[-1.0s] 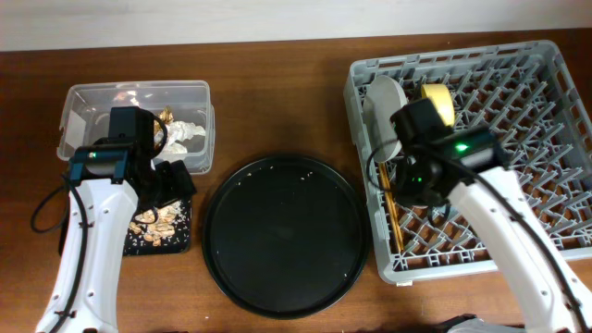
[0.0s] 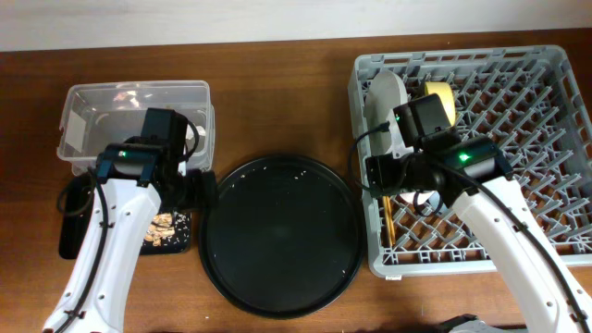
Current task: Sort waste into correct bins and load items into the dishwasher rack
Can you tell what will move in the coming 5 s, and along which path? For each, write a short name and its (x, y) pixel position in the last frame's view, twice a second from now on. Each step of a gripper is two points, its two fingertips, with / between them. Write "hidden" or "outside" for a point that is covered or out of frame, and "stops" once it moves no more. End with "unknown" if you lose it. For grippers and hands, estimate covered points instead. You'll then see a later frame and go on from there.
robot's left gripper: (159, 209)/(209, 199) (150, 251)/(202, 240) (148, 254)/(200, 242) (148, 255)/(200, 242) (148, 255)/(200, 242) (148, 255)/(200, 243) (150, 220)/(198, 213) (156, 212)/(207, 212) stops
robot's right gripper: (370, 178)/(409, 171) (419, 194)/(466, 198) (436, 207)/(488, 215) (417, 197)/(466, 194) (414, 201)/(461, 199) stops

